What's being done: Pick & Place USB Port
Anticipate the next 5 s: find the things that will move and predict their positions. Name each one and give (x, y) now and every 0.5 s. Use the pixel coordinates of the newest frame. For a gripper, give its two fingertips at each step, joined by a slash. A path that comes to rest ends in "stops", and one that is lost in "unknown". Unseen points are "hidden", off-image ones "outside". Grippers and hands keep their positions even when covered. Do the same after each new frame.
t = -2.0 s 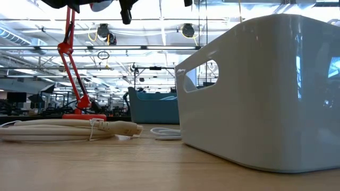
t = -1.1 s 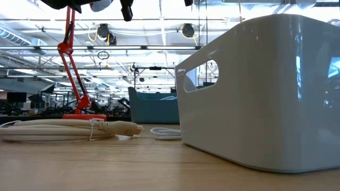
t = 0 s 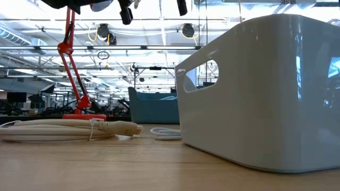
white looped cable with plug: (137, 2) (134, 1) hidden hidden (167, 1) (217, 5) (242, 14) (248, 33) (250, 51) (242, 71) (234, 81)
left gripper: outside outside outside outside outside outside (266, 15)/(255, 17) (267, 42)/(256, 43) (263, 59)/(253, 60) (254, 77)/(243, 78) (247, 89)/(236, 89)
right gripper: outside outside outside outside outside (287, 16)/(294, 21) (300, 31)/(309, 35) (296, 33)/(306, 37) (295, 33)/(304, 37) stops

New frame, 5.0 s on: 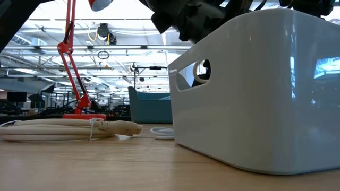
white plastic bin: (258, 94) (254, 91) (250, 95) (249, 97) stops
left gripper: (247, 88)/(236, 88) (244, 103)/(231, 102) (244, 103)/(227, 101) (240, 84)/(222, 83) outside outside outside (73, 6)/(76, 9) (71, 102)/(76, 97) (59, 114)/(67, 108) (24, 149)/(41, 138)
right gripper: (293, 33)/(303, 37) (289, 34)/(297, 38) (284, 34)/(292, 39) (281, 36)/(288, 41) (274, 33)/(281, 38) (266, 30)/(273, 35) (259, 29)/(267, 35) (251, 30)/(261, 36) (250, 30)/(261, 35) stops

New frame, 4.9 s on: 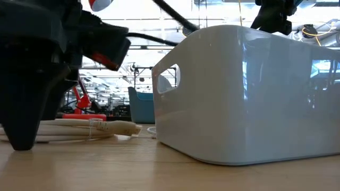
beige coiled cable: (66, 130) (64, 131) (58, 92) (119, 81) (179, 71) (175, 89) hidden hidden hidden hidden hidden
left gripper: (22, 150)/(41, 137) (30, 146)/(38, 140) (87, 97)/(88, 92) (134, 85)/(132, 82) (181, 73)/(176, 71) (182, 90)/(177, 88) (189, 93)/(183, 91) (190, 105)/(182, 102) (191, 106)/(183, 104) stops
right gripper: (250, 28)/(260, 32) (250, 28)/(260, 32) (252, 27)/(259, 31) (245, 25)/(254, 29) (239, 24)/(249, 28) (237, 25)/(247, 28) (234, 24)/(245, 27) (232, 24)/(245, 28) stops

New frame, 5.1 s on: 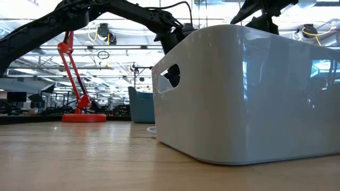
left gripper: (191, 108)/(182, 105) (194, 81)/(184, 80) (201, 70)/(189, 71) (186, 85)/(179, 83) (179, 99)/(175, 96) (183, 109)/(178, 106) (192, 102)/(187, 100) (208, 83)/(202, 83) (219, 88)/(212, 86) (230, 91)/(221, 90) (236, 92)/(226, 91)
right gripper: (231, 24)/(244, 27) (231, 24)/(244, 27) (231, 24)/(244, 27) (231, 24)/(244, 27) (231, 24)/(244, 27) (231, 24)/(244, 27) (231, 24)/(244, 27) (231, 24)/(244, 27) (239, 20)/(248, 27) (254, 10)/(256, 23) (261, 3)/(261, 17)

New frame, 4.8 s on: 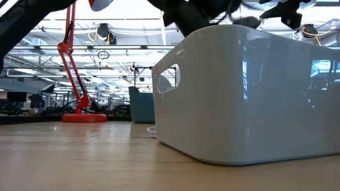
white plastic bin: (249, 97) (247, 96) (244, 94) (240, 92) (235, 90) (234, 89) stops
left gripper: (236, 90)/(227, 89) (235, 96)/(225, 95) outside outside outside outside outside outside outside outside outside

